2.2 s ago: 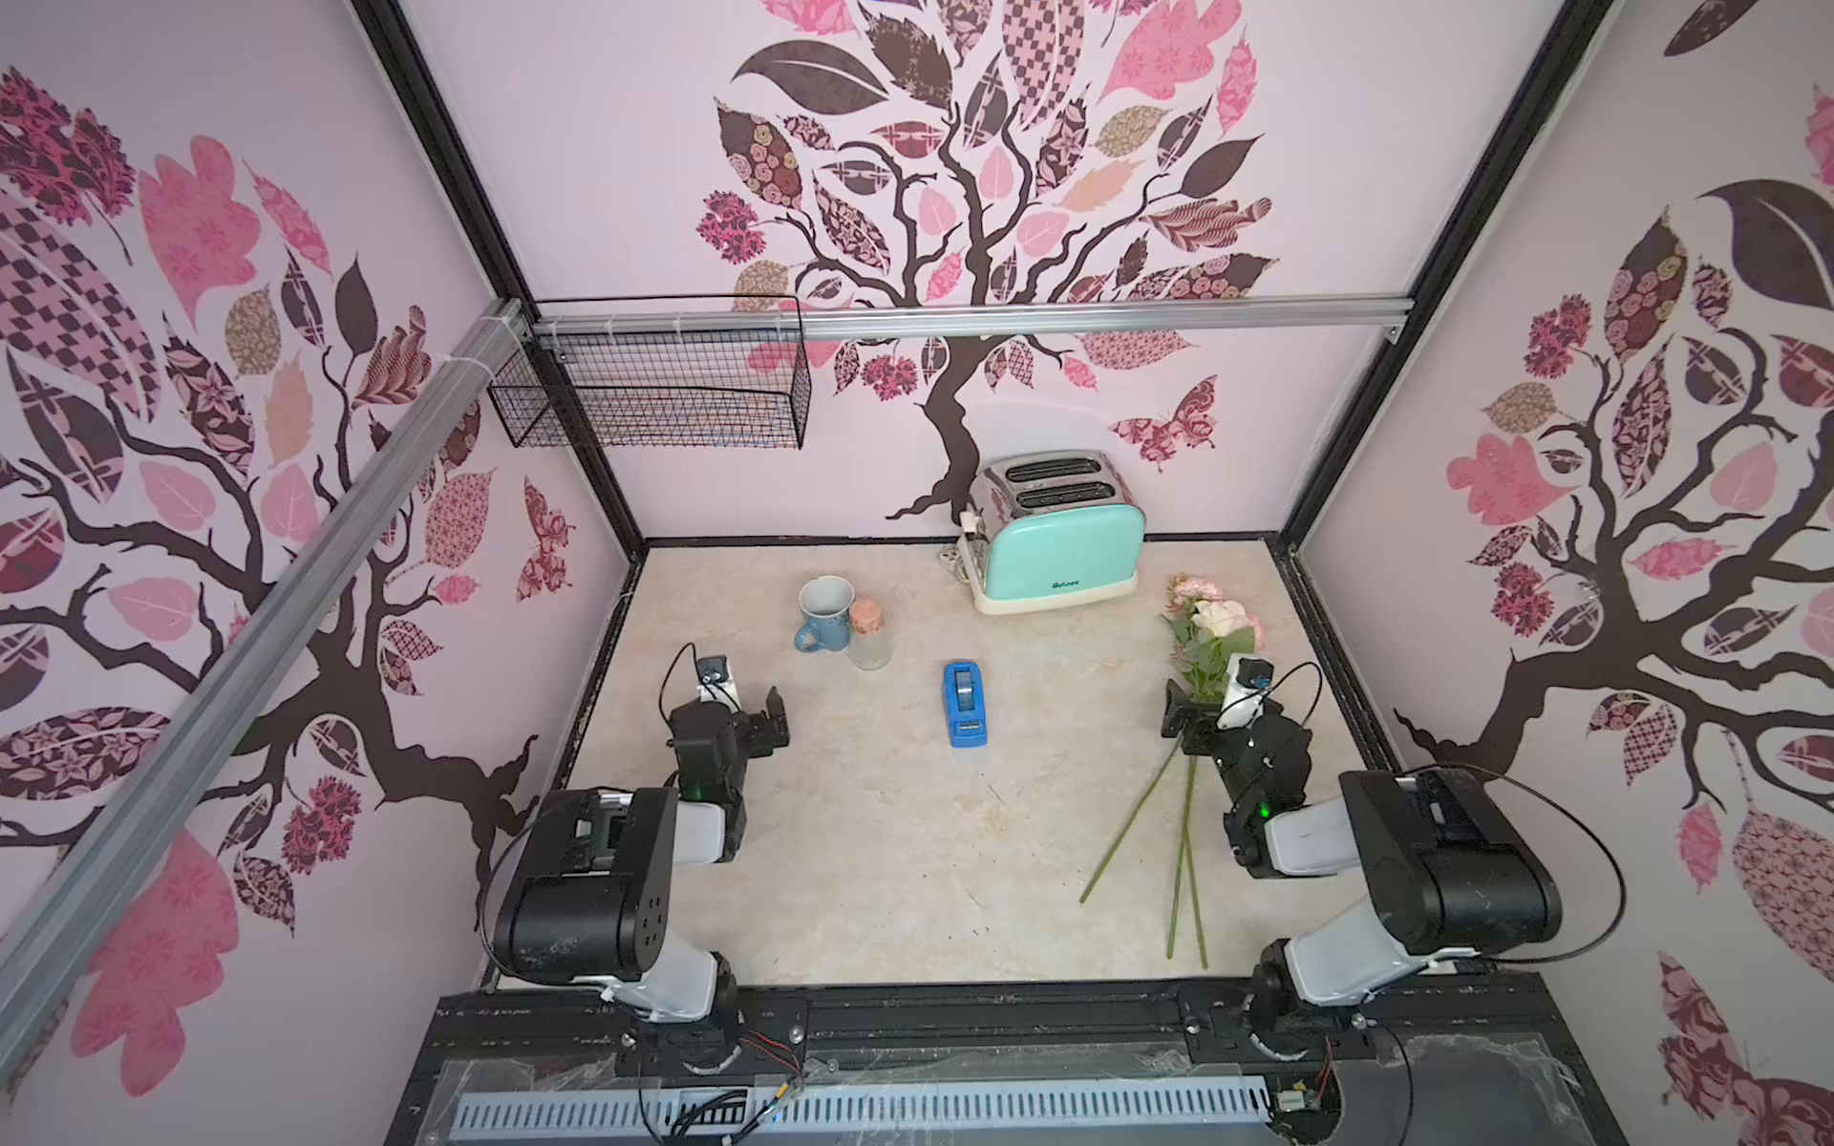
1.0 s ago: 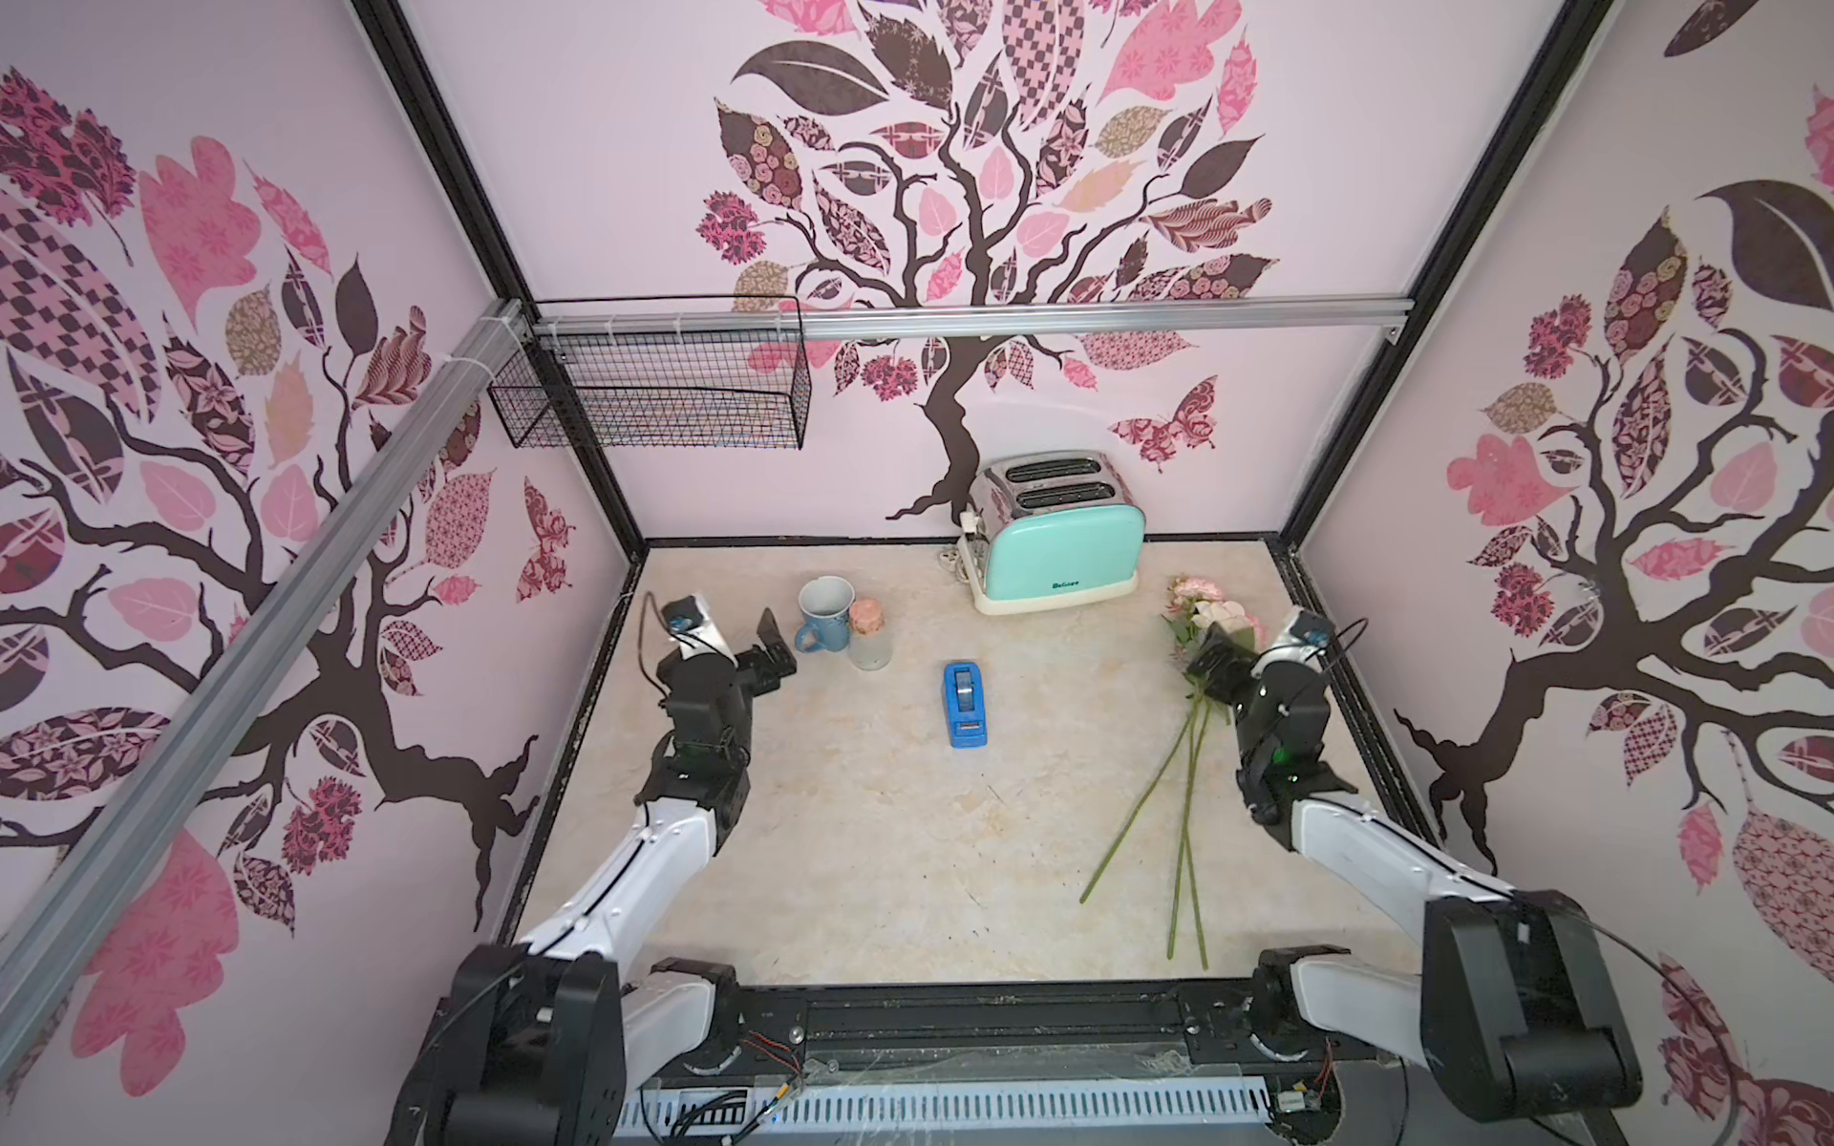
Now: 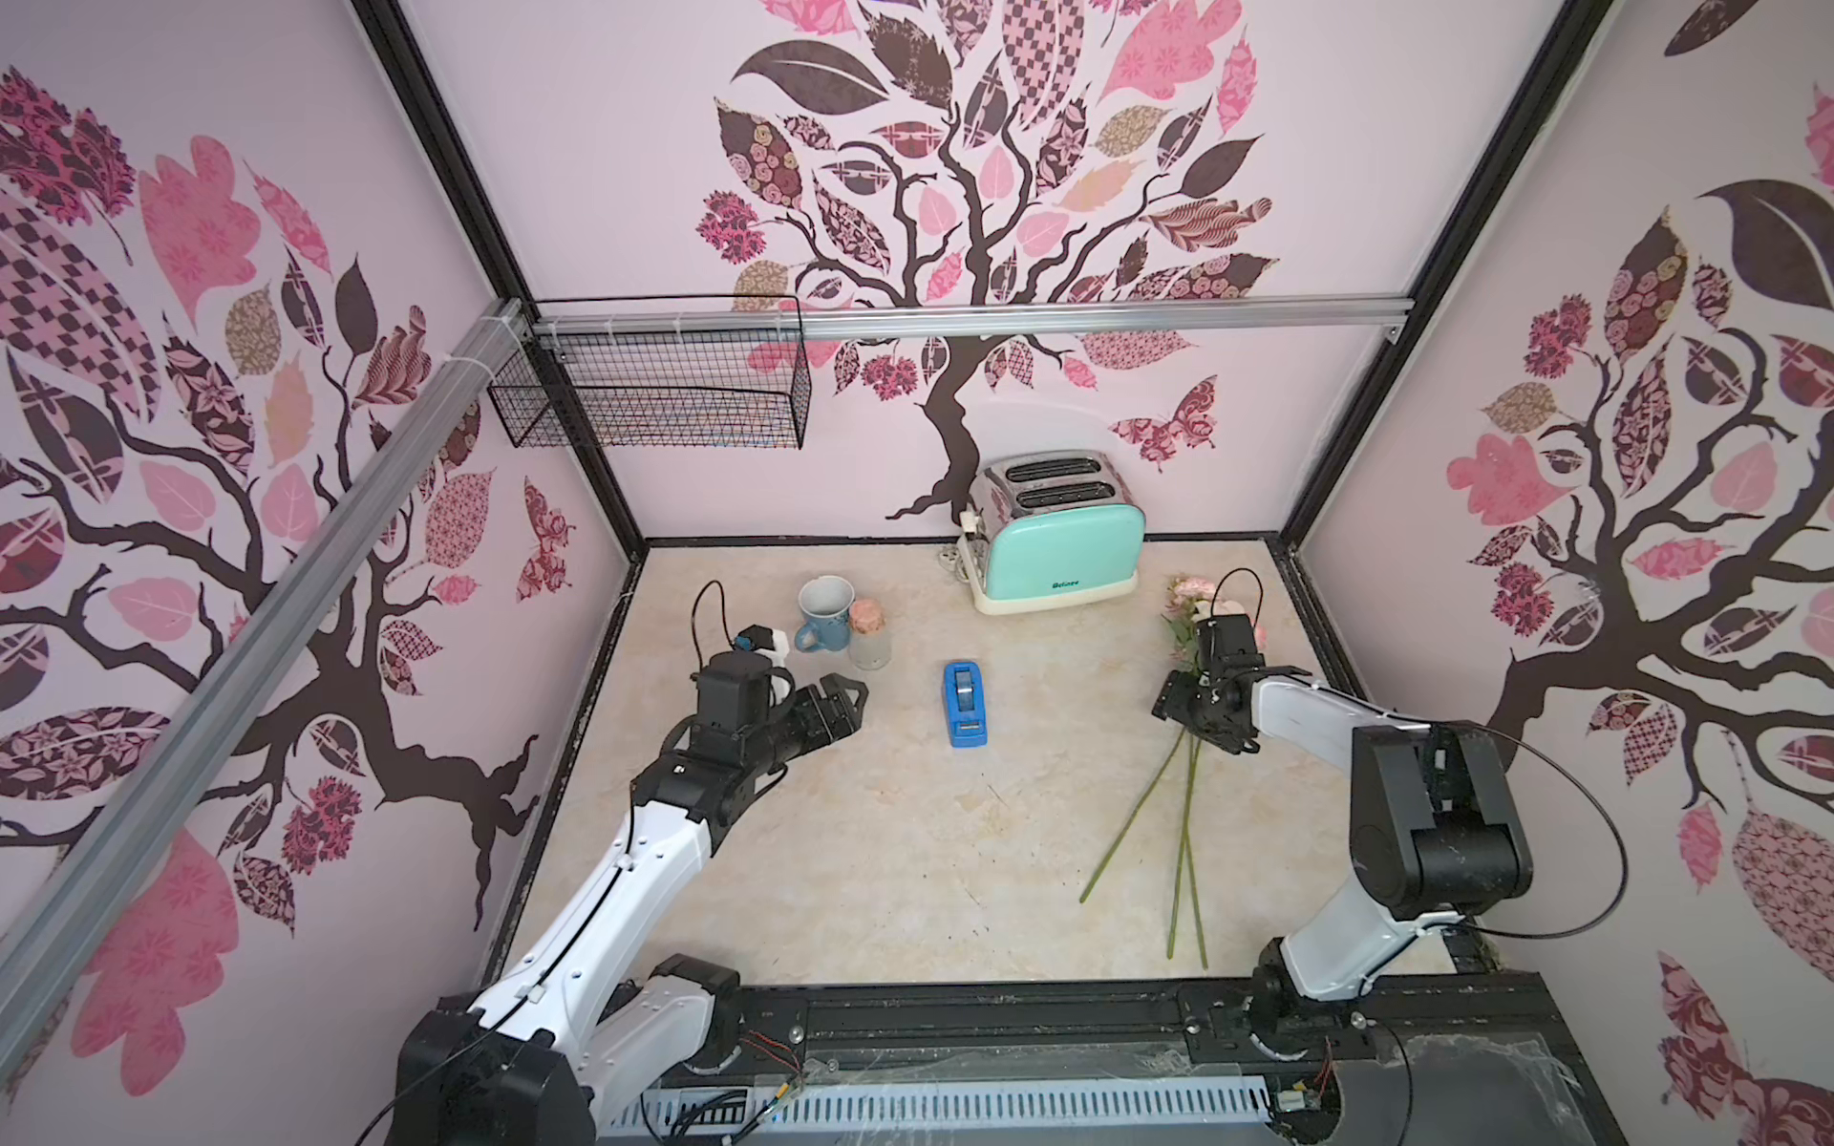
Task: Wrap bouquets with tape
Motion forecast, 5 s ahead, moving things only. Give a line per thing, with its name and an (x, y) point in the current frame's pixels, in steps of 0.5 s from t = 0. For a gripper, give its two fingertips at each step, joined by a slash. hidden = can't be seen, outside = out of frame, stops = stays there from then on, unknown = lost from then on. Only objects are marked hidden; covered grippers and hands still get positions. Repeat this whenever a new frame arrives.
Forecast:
pink rose bouquet: (1192, 708) (1192, 708) (1161, 682) (1108, 639) (1037, 633) (912, 751) (883, 773) stops
robot's left gripper: (814, 711)/(866, 689) (813, 712)/(864, 693) (811, 709)/(863, 691) (807, 692)/(861, 678) (721, 653)/(790, 648) (664, 675)/(741, 671) (678, 675)/(755, 671) (698, 675)/(773, 672) (719, 681)/(791, 680) (724, 683)/(795, 682) (755, 682)/(819, 684)
robot's right gripper: (1166, 706)/(1214, 729) (1177, 720)/(1201, 730) (1182, 713)/(1186, 715) (1191, 642)/(1195, 644) (1055, 671)/(1059, 668) (970, 765)/(970, 760) (929, 776)/(929, 772) (933, 778)/(933, 774) (947, 779)/(945, 762) (953, 797)/(947, 750) (953, 793)/(960, 716)

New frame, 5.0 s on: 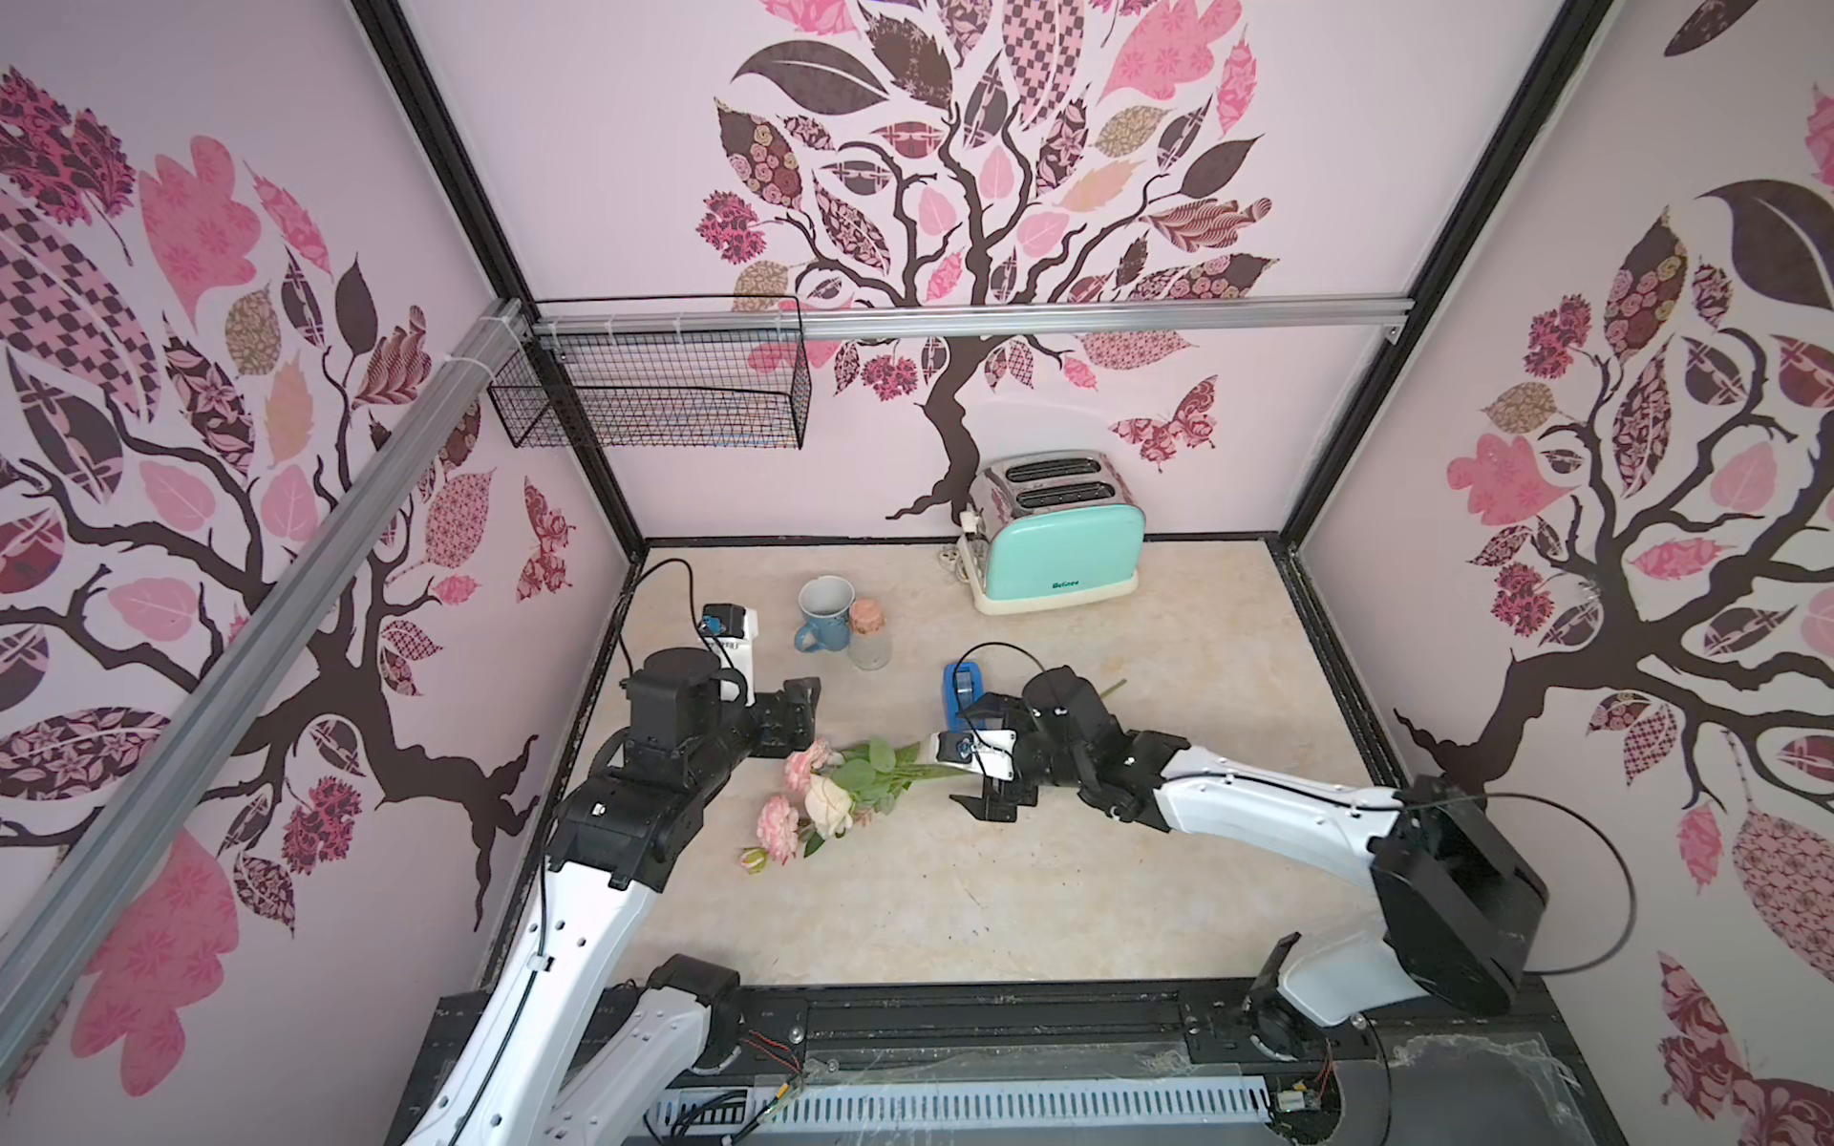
robot's left gripper: (755, 682)/(819, 684) (797, 686)/(850, 693) (806, 699)/(856, 706) (815, 694)/(864, 702) (815, 692)/(864, 700) (815, 692)/(865, 700) (818, 690)/(868, 699) (819, 692)/(869, 700) (854, 734)/(903, 761) stops
robot's right gripper: (953, 793)/(960, 716) (999, 660)/(1021, 658) (968, 705)/(978, 709) (968, 712)/(977, 716) (962, 710)/(972, 714) (961, 709)/(969, 714) (960, 710)/(964, 713) (963, 713)/(964, 714) stops

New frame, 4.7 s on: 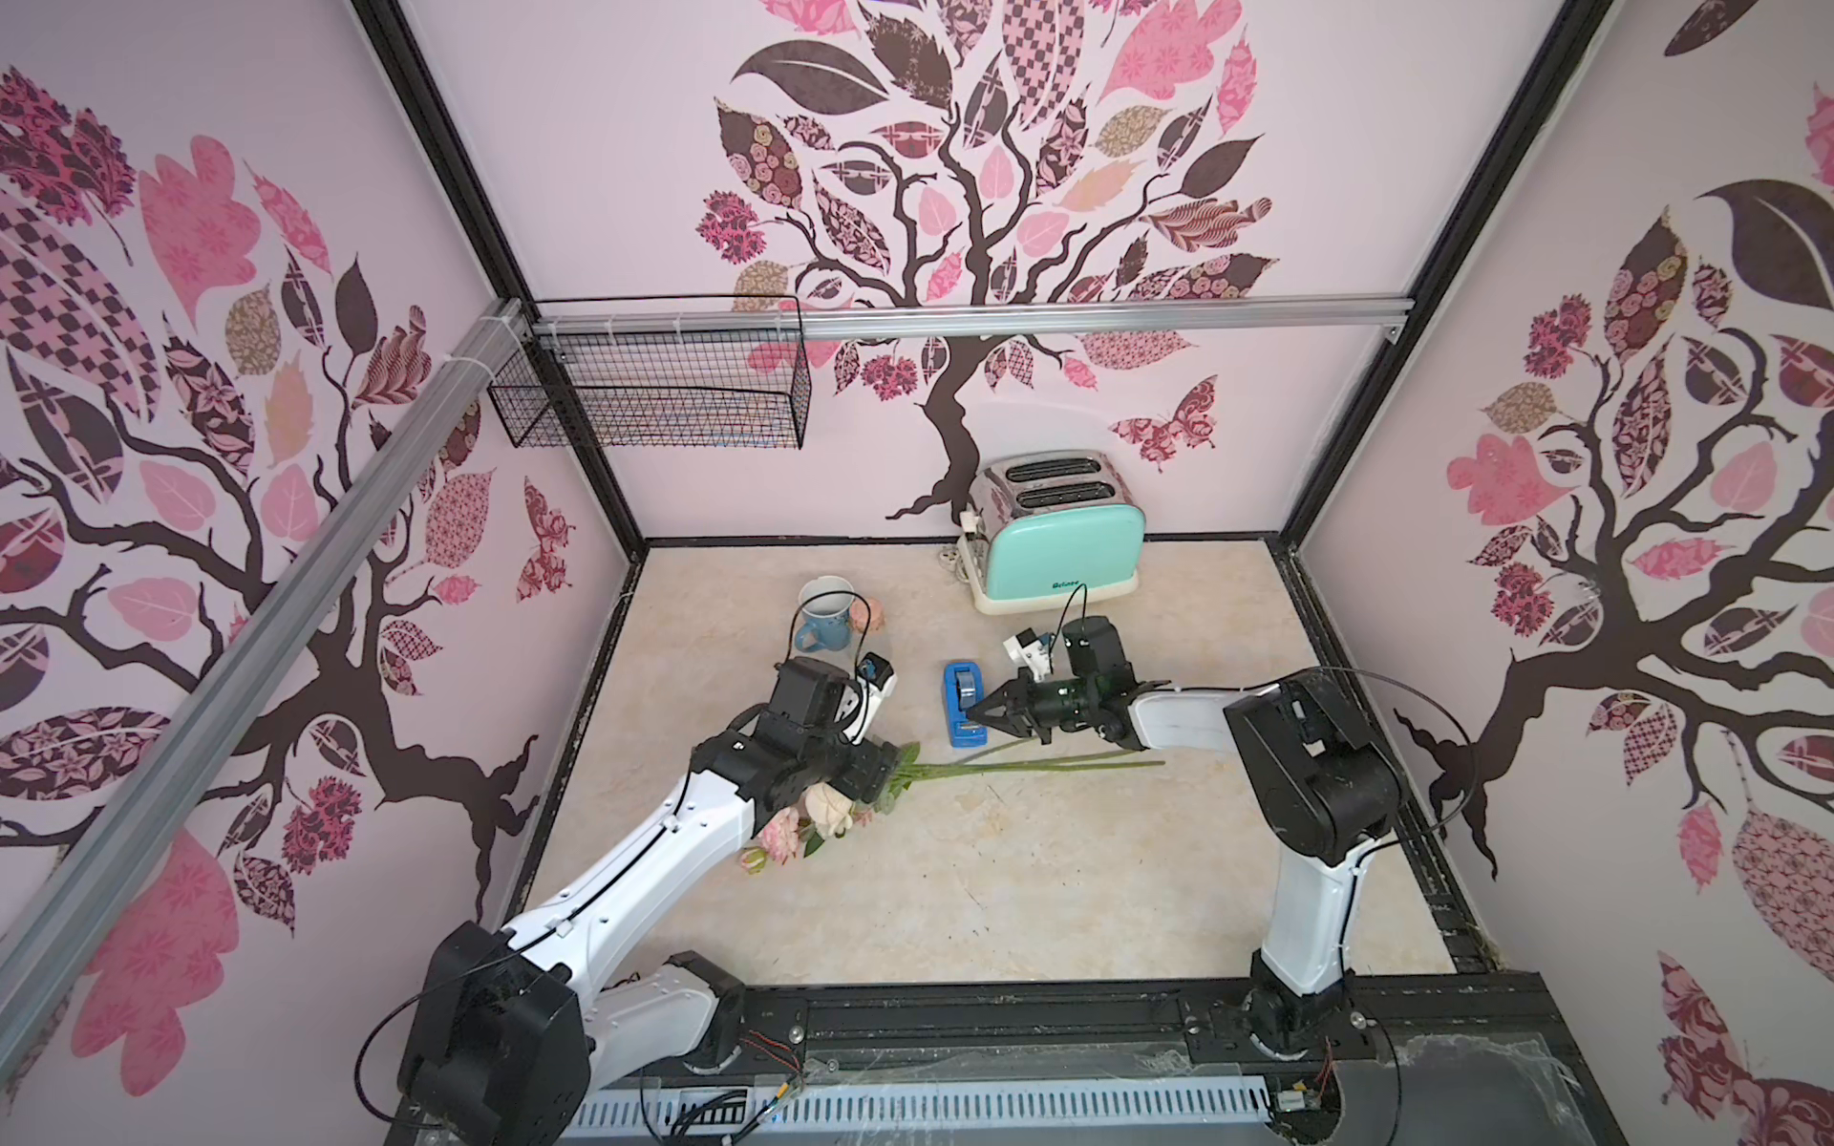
robot's left gripper: (852, 729)/(899, 760) (878, 718)/(920, 764) (902, 730)/(932, 783) (914, 730)/(938, 782) (923, 735)/(942, 783) (923, 747)/(938, 783) (931, 763)/(937, 778) (936, 771)/(937, 775) stops
robot's right gripper: (967, 715)/(967, 716) (974, 733)/(974, 733) (979, 771)/(980, 772) (977, 778)/(977, 778) (975, 781)/(976, 782) (973, 788)/(974, 789) (974, 791)/(974, 791) (974, 793)/(975, 794) (978, 787)/(978, 787) (982, 762)/(983, 762) (978, 758)/(989, 761)

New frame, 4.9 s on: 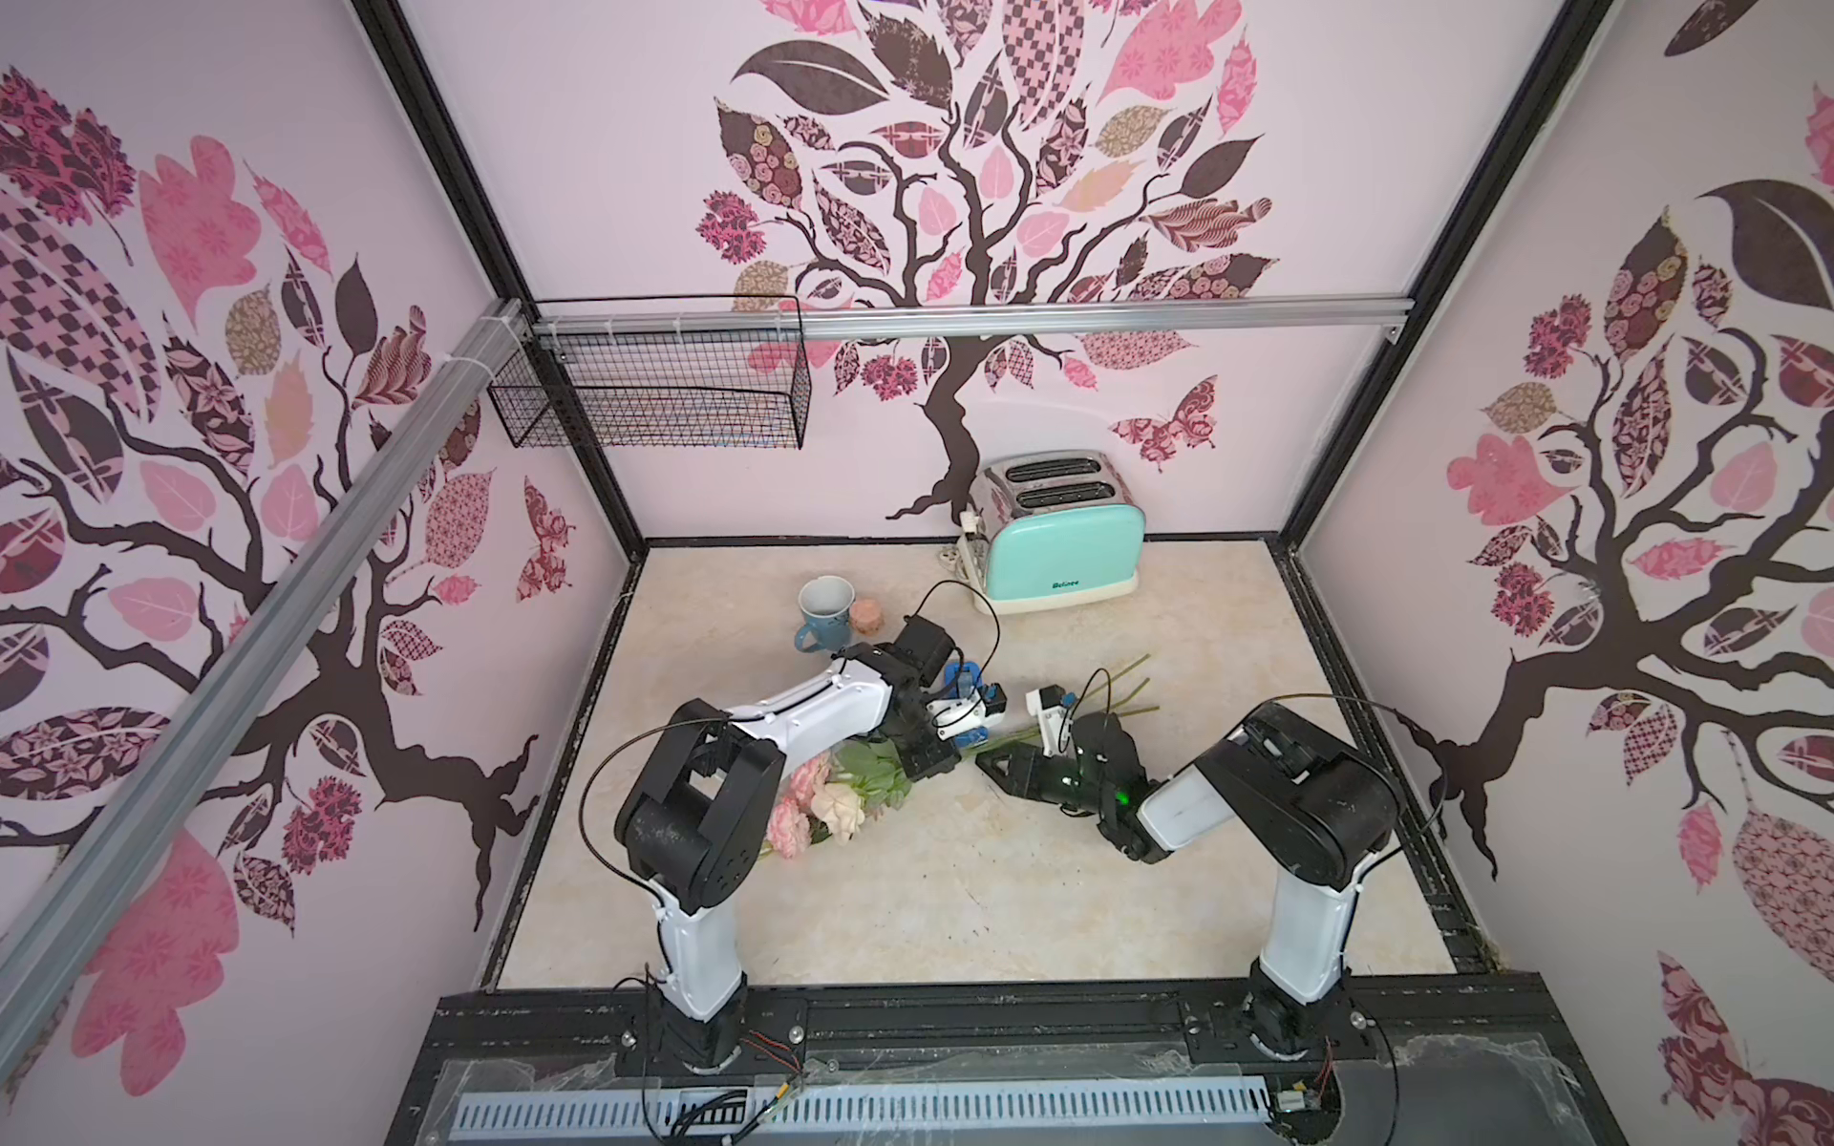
robot's left gripper: (946, 762)/(947, 765) (942, 761)/(943, 764) (941, 760)/(943, 764) (939, 756)/(940, 760) (943, 753)/(944, 757) (942, 745)/(942, 749) (939, 735)/(940, 739) (938, 728)/(944, 754) (913, 685)/(936, 744) (922, 674)/(944, 721) (927, 694)/(945, 736)
robot's right gripper: (978, 758)/(988, 760) (995, 790)/(1020, 788) (1014, 762)/(1040, 729) (1051, 660)/(1056, 624) (1032, 735)/(1023, 699) (1023, 752)/(1013, 720) (1018, 753)/(1014, 738) (1017, 744)/(1017, 741) (1018, 733)/(1017, 731) (1011, 724)/(1011, 721) (1008, 718)/(1008, 716)

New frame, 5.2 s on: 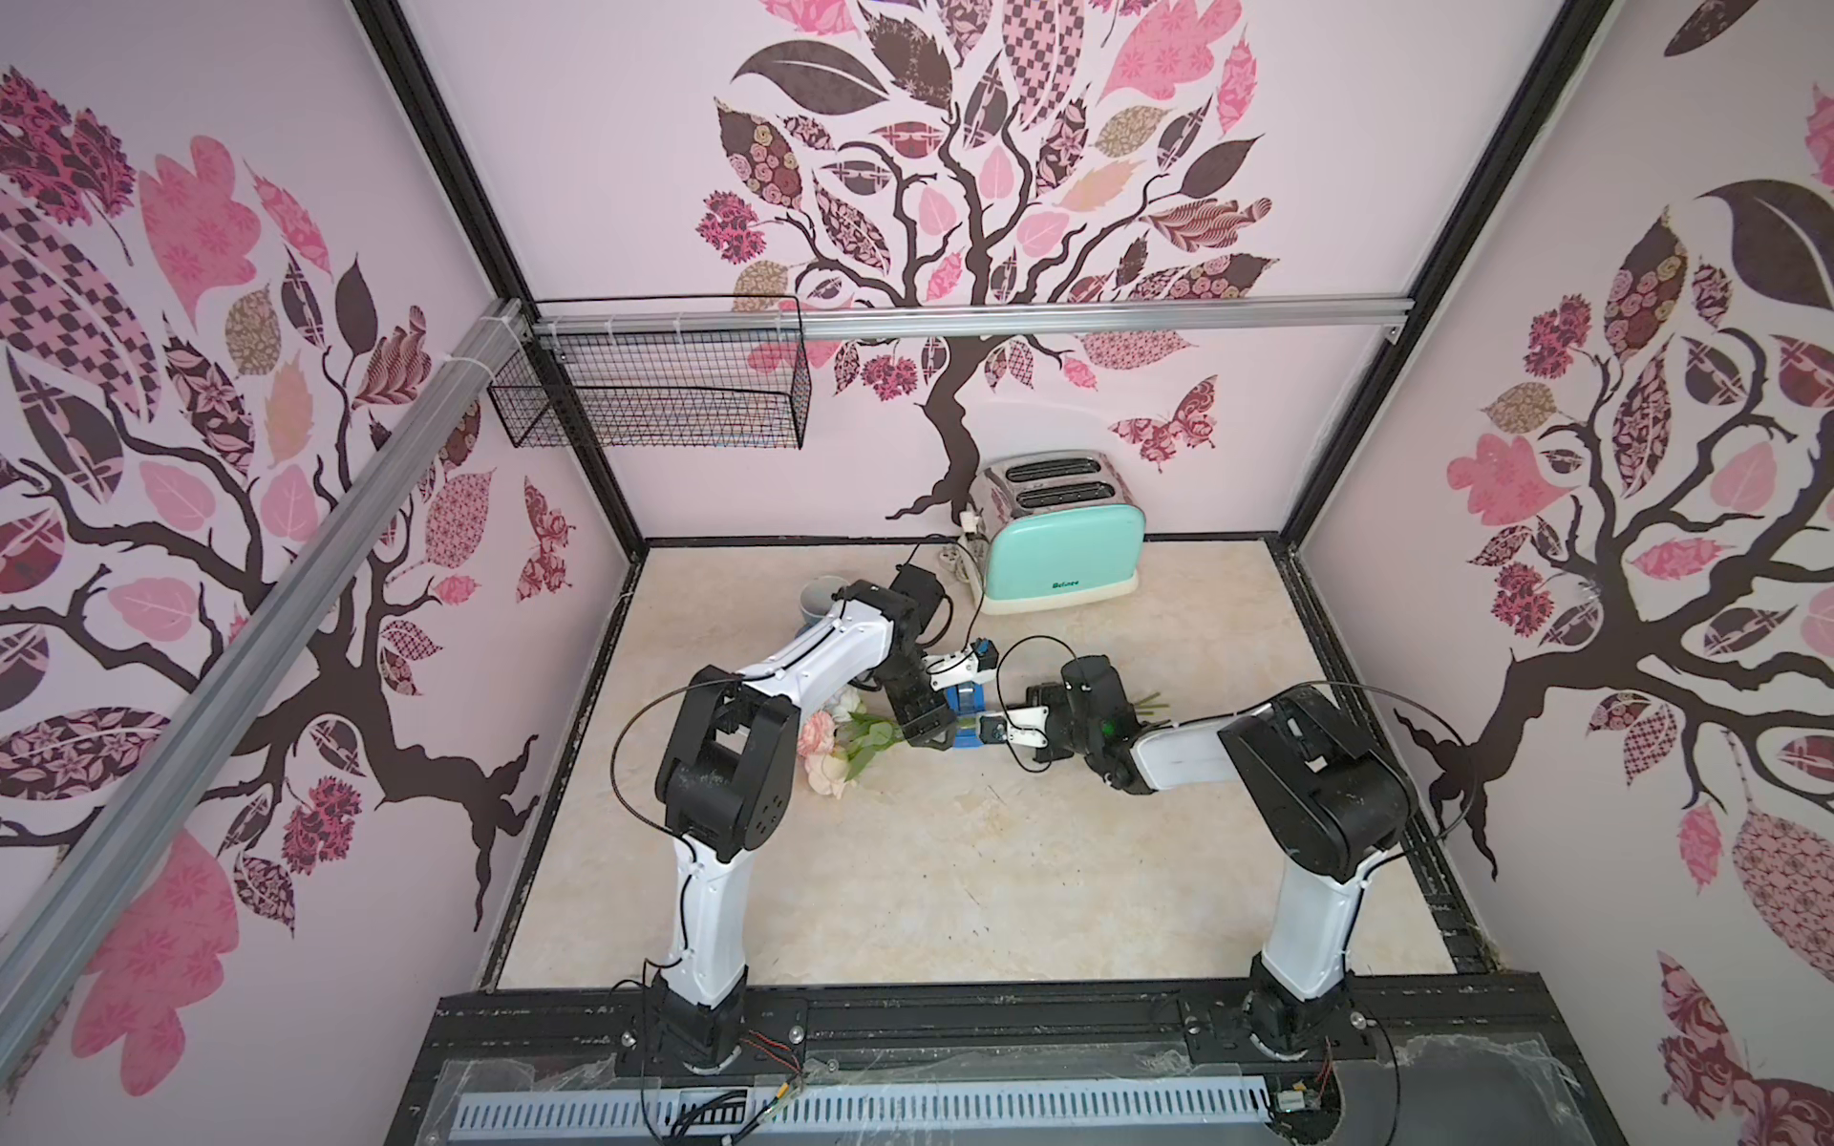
robot's left gripper: (927, 704)/(944, 744) (933, 711)/(945, 735) (940, 719)/(942, 725) (921, 708)/(922, 713) (914, 702)/(914, 707) (922, 700)/(923, 704) (928, 688)/(928, 692) (928, 676)/(929, 680) (923, 661)/(930, 708) stops
robot's right gripper: (1010, 709)/(1010, 706) (1014, 699)/(1014, 697) (1015, 697)/(1017, 687) (1011, 747)/(1018, 695) (1040, 675)/(1054, 631) (1028, 668)/(1033, 634) (995, 698)/(995, 666) (992, 700)/(992, 687) (1000, 720)/(1000, 717) stops

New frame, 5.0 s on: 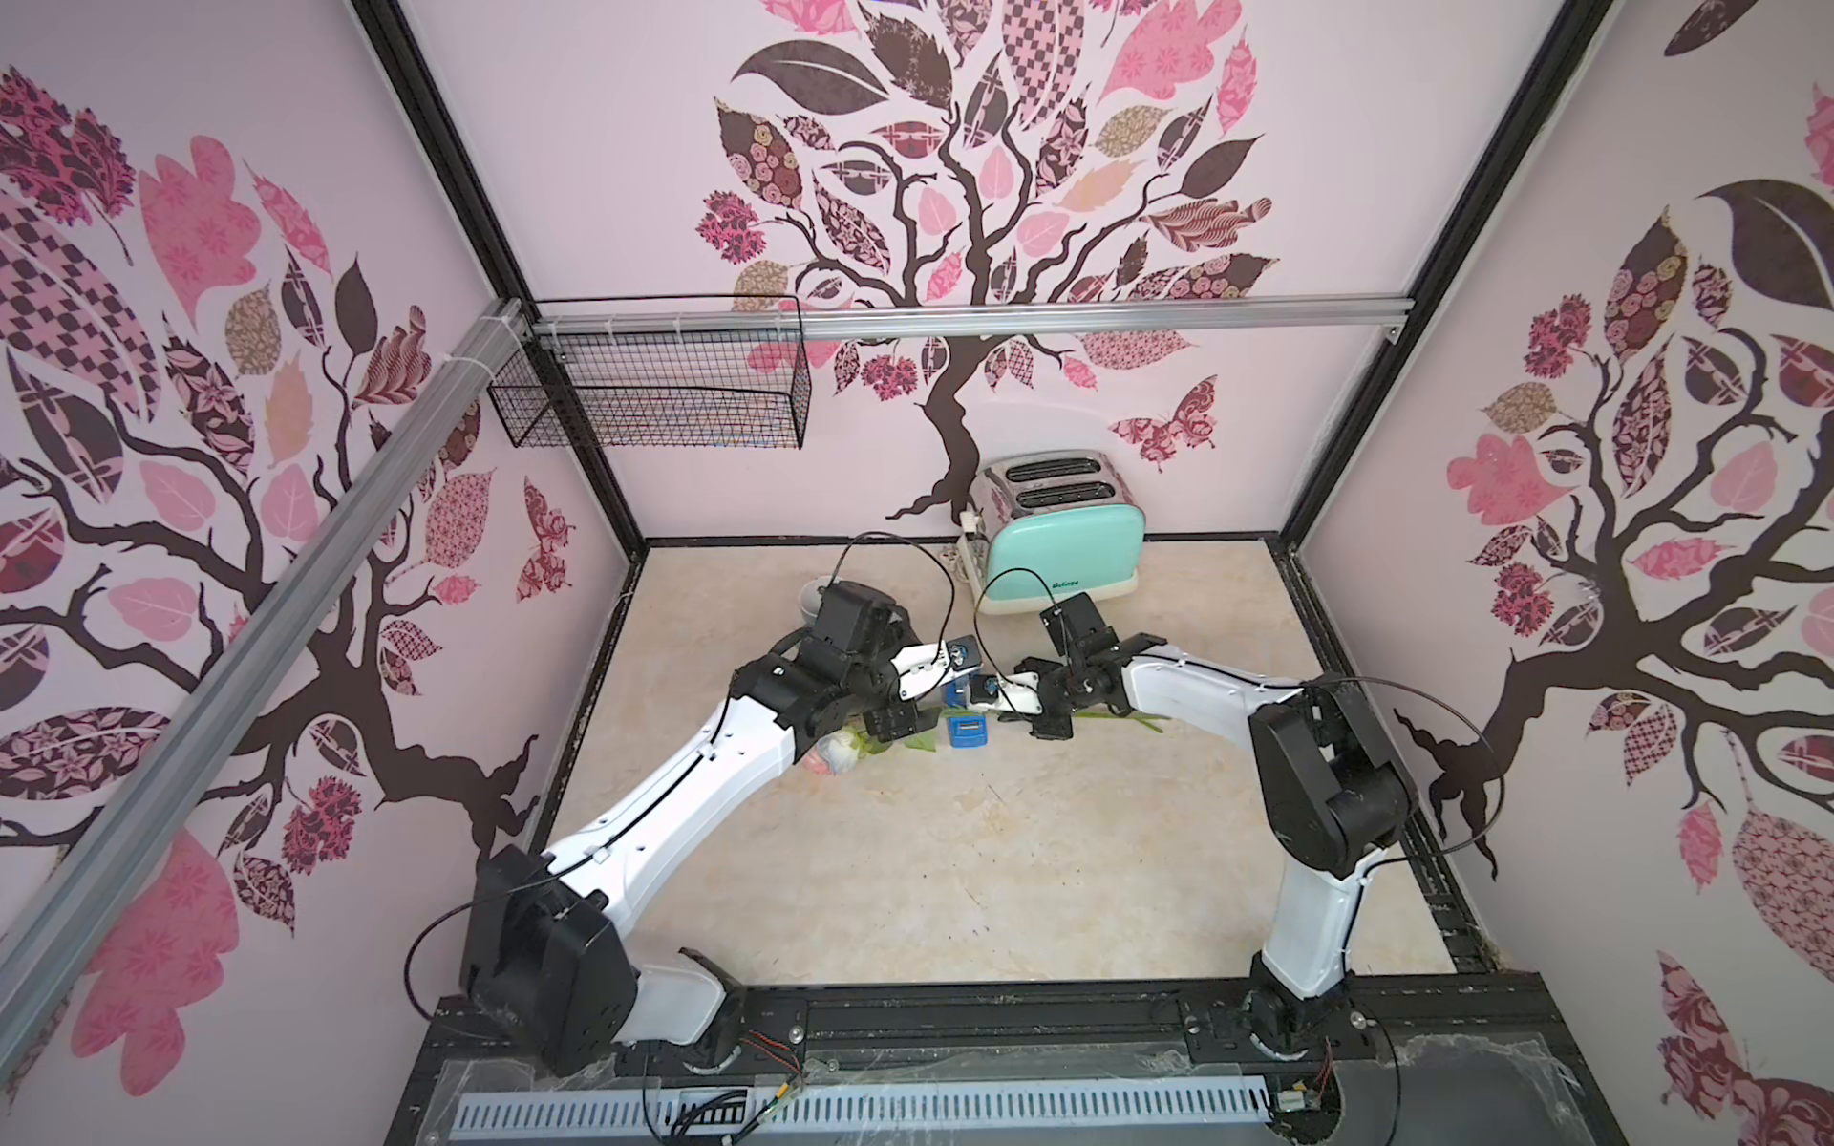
robot's left gripper: (920, 648)/(937, 707) (938, 658)/(949, 706) (940, 683)/(950, 724) (935, 701)/(945, 738) (938, 703)/(947, 732) (942, 716)/(945, 725) (940, 713)/(941, 719) (927, 710)/(928, 716) (932, 716)/(932, 723) (931, 704)/(930, 710) (933, 693)/(932, 699)
robot's right gripper: (1001, 718)/(1001, 715) (999, 714)/(998, 711) (999, 706)/(998, 703) (1001, 709)/(1000, 705) (1002, 701)/(1002, 697) (1002, 697)/(1002, 694) (991, 726)/(993, 686) (1015, 733)/(1033, 670) (1048, 598)/(1065, 561) (998, 690)/(1003, 661) (997, 707)/(1002, 677)

